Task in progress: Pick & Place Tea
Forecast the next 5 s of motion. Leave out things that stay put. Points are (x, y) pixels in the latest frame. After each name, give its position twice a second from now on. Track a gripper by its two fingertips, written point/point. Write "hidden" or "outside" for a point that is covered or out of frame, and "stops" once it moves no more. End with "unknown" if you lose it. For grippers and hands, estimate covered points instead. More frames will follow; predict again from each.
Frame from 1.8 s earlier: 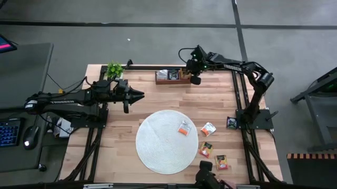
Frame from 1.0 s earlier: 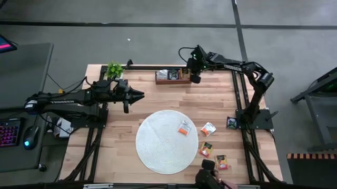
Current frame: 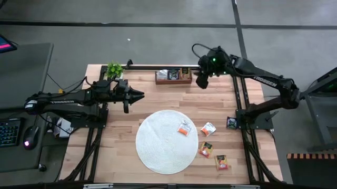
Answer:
robot's left gripper: (144, 93)/(144, 96) (144, 93)/(144, 96) (144, 93)/(144, 96) (147, 98)/(147, 101) (155, 110)/(155, 112) (164, 121)/(164, 123) (178, 131)/(178, 134) (183, 130)/(184, 132) (181, 127)/(182, 129) (182, 131)/(183, 133) (181, 131)/(183, 133)
robot's right gripper: (193, 75)/(195, 71) (190, 87)/(192, 84) (189, 96)/(191, 92) (193, 104)/(195, 100) (196, 101)/(198, 97) (199, 99)/(202, 96) (201, 106)/(203, 103) (208, 106)/(210, 103) (209, 104)/(211, 101) (209, 105)/(211, 102) (205, 111)/(207, 109)

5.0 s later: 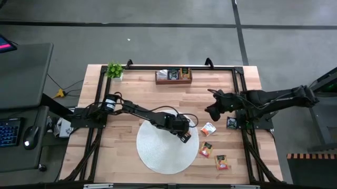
white and orange tea packet: (187, 129) (187, 129) (188, 128) (191, 127) (191, 127) (191, 127) (191, 126) (191, 126) (189, 125) (187, 123) (186, 116)
robot's left gripper: (181, 131)/(183, 133) (181, 131)/(183, 132) (182, 130)/(184, 132) (184, 129)/(186, 130) (184, 129)/(186, 130) (184, 129)/(186, 130) (184, 129)/(186, 131) (184, 130)/(185, 132) (183, 133)/(186, 137) (178, 120)/(182, 125) (159, 100)/(159, 100)
robot's right gripper: (205, 111)/(207, 109) (201, 120)/(203, 119) (199, 124)/(202, 124) (188, 128)/(192, 127) (188, 123)/(192, 122) (189, 123)/(191, 123) (190, 121)/(190, 121) (189, 120)/(189, 120) (189, 120)/(189, 120) (188, 118)/(188, 118) (187, 113)/(187, 113)

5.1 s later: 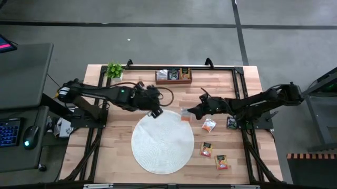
white and orange tea packet: (186, 115) (180, 92) (167, 77) (164, 74) (163, 72) (163, 72) (156, 72) (159, 73) stops
robot's left gripper: (156, 96)/(156, 96) (148, 100)/(148, 100) (148, 107)/(148, 107) (145, 103)/(145, 103) stops
robot's right gripper: (187, 110)/(187, 110) (182, 88)/(182, 88) (169, 72)/(169, 72) (162, 69)/(162, 69) (164, 68)/(164, 68) (164, 69)/(164, 69) (157, 68)/(157, 68) (161, 69)/(161, 69) stops

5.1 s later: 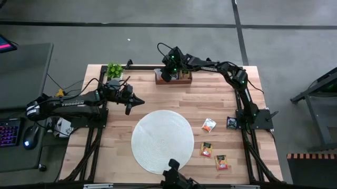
robot's right gripper: (161, 71)/(161, 70) (160, 71)/(162, 68) (161, 68)/(163, 65) (179, 77)/(181, 74) (196, 89)/(199, 87) (209, 108)/(212, 108) (214, 121)/(218, 120) (214, 123)/(220, 124) (211, 125)/(218, 127) (210, 125)/(218, 127) (209, 123)/(216, 125)

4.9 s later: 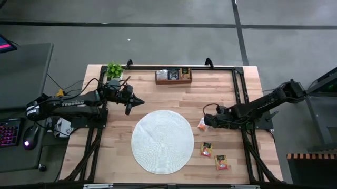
white and orange tea packet: (204, 124) (204, 124) (203, 125) (203, 125) (201, 124) (197, 119) (194, 109) (192, 100) (184, 82) (172, 76) (168, 75)
robot's right gripper: (209, 124)/(216, 125) (205, 121)/(212, 123) (203, 121)/(210, 123) (205, 121)/(208, 122) (205, 121)/(205, 121) (203, 118)/(203, 118) (199, 112)/(199, 112) (195, 100)/(195, 100) (188, 81)/(188, 81) (177, 76)/(177, 76) (164, 72)/(164, 72)

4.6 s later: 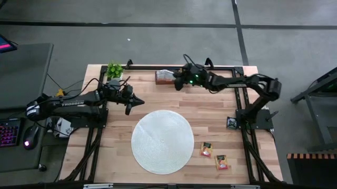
white and orange tea packet: (170, 76) (167, 75) (165, 75) (163, 75) stops
robot's right gripper: (173, 74)/(173, 74) (163, 71)/(163, 71) (167, 69)/(167, 69) (166, 74)/(166, 74) (168, 75)/(168, 75) (168, 76)/(168, 76) (168, 75)/(169, 74) (168, 70)/(169, 68) (164, 66)/(164, 66) (162, 74)/(162, 74) (158, 71)/(158, 71)

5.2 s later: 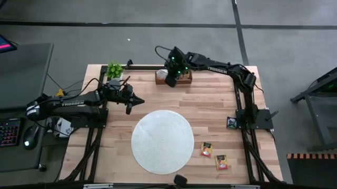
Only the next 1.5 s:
robot's right gripper: (167, 77)/(167, 77) (186, 95)/(186, 95) (202, 109)/(202, 109) (212, 137)/(212, 137)

